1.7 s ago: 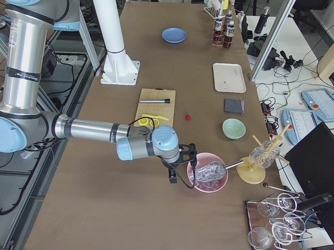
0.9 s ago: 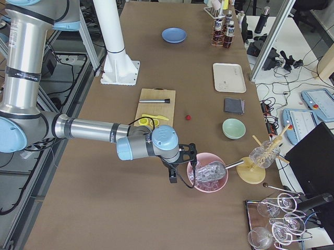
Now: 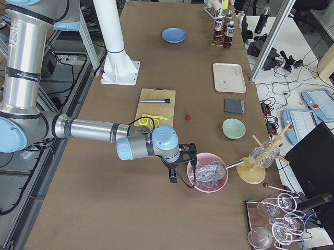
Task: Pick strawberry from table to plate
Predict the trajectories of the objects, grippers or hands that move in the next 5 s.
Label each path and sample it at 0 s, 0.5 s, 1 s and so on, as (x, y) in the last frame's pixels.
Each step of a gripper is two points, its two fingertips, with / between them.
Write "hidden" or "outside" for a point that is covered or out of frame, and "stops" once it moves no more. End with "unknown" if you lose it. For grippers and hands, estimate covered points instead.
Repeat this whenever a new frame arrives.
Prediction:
blue plate: (174, 35) (174, 35) (174, 35) (174, 35) (174, 35) (174, 35) (174, 35) (174, 35) (174, 35) (174, 36) (181, 41)
robot's left gripper: outside outside outside (196, 0)/(193, 4) (189, 12)/(186, 15) (183, 24)/(181, 26) (180, 27)/(177, 30) (178, 29)/(176, 31) (177, 32)/(176, 33) (176, 32)/(176, 33) (180, 35)/(180, 35)

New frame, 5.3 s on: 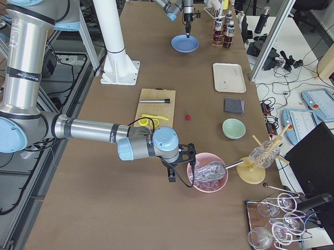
blue plate: (185, 44) (185, 54) (184, 65) (184, 73) stops
robot's left gripper: (186, 39)/(186, 39) (190, 51)/(190, 51) (186, 63)/(186, 63) (186, 65)/(186, 65) (194, 53)/(193, 55) (199, 32)/(197, 35) (200, 14)/(197, 17) (198, 2)/(194, 5) (192, 1)/(189, 3) stops
robot's right gripper: (172, 159)/(173, 177) (172, 159)/(173, 177) (173, 158)/(174, 176) (173, 158)/(174, 176) (178, 152)/(180, 169) (191, 129)/(191, 143) (194, 108)/(193, 119) (191, 104)/(190, 115) (189, 105)/(188, 115) (187, 109)/(187, 119) (189, 112)/(189, 122)

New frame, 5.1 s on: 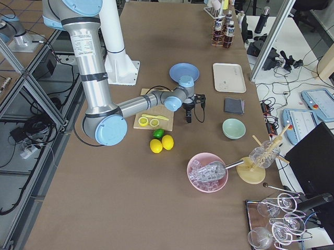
red strawberry: hidden hidden hidden hidden (187, 83) (184, 72) (184, 72) (184, 73) hidden hidden hidden
robot's right gripper: (189, 112)/(189, 122) (189, 115)/(189, 120) (189, 114)/(189, 118) (193, 97)/(193, 101) (189, 82)/(188, 85) (187, 72)/(185, 74) (186, 72)/(184, 74) (186, 73)/(184, 75) (189, 71)/(184, 77) (200, 72)/(194, 79) (209, 94)/(207, 104)

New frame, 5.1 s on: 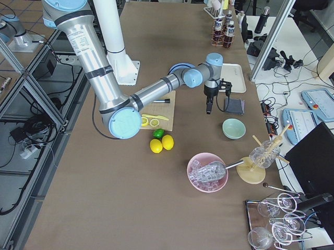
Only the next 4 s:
robot's right gripper: (209, 104)/(208, 114) (200, 138)/(203, 152) (185, 162)/(190, 179) (178, 168)/(182, 186) (177, 169)/(180, 187) stops

